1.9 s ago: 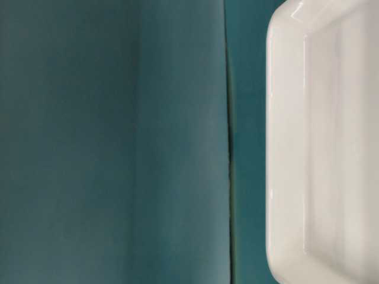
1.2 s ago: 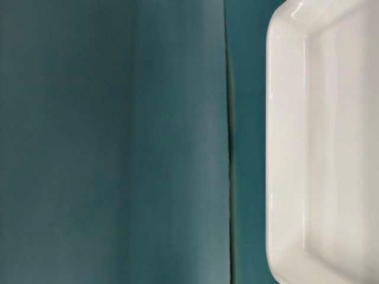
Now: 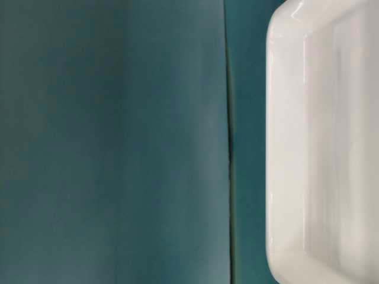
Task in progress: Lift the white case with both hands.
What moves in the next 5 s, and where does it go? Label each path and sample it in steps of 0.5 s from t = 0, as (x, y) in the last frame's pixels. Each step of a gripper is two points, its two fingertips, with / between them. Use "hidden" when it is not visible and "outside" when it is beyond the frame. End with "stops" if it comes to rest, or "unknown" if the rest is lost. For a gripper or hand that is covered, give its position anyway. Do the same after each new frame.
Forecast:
white plastic case: (343, 144) (343, 144) (343, 144) (343, 144) (343, 144) (343, 144) (343, 144) (343, 144) (342, 144) (330, 144) (305, 141)
left gripper: outside outside outside (320, 283)/(320, 283) outside outside (339, 283)/(339, 283) (340, 283)/(340, 283) (338, 283)/(338, 283) (321, 283)/(321, 283) (289, 283)/(289, 283)
right gripper: outside (309, 4)/(309, 0) (329, 14)/(326, 10) (329, 23)/(326, 20) (335, 19)/(333, 13) (341, 14)/(339, 7) (344, 13)/(343, 7) (344, 13)/(343, 8) (343, 13)/(342, 9) (333, 11)/(332, 7) (309, 4)/(308, 0)

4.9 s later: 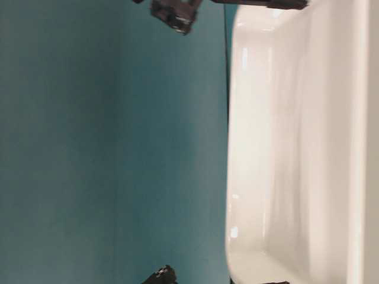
white plastic case: (310, 142) (282, 138) (246, 135) (189, 134) (126, 133) (64, 130) (38, 128) (20, 130) (7, 132) (4, 134) (0, 136)
left gripper: (295, 283)/(295, 283) (266, 282)/(266, 283) (243, 280)/(244, 283) outside outside outside outside outside outside outside outside

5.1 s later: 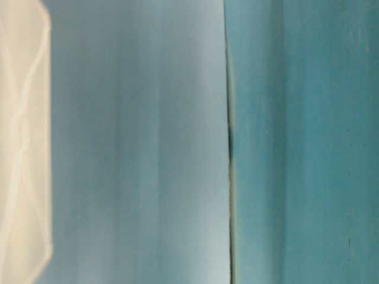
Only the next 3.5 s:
white plastic case: (2, 133) (83, 130) (163, 127) (215, 130) (259, 135) (303, 139) (318, 143) (332, 146)
left gripper: outside outside (176, 269)/(178, 277) (210, 273)/(212, 279) (253, 279)/(254, 281) (295, 283)/(295, 283) outside outside
right gripper: outside outside outside outside outside (295, 5)/(295, 0) (313, 10)/(312, 5) (330, 15)/(330, 10)

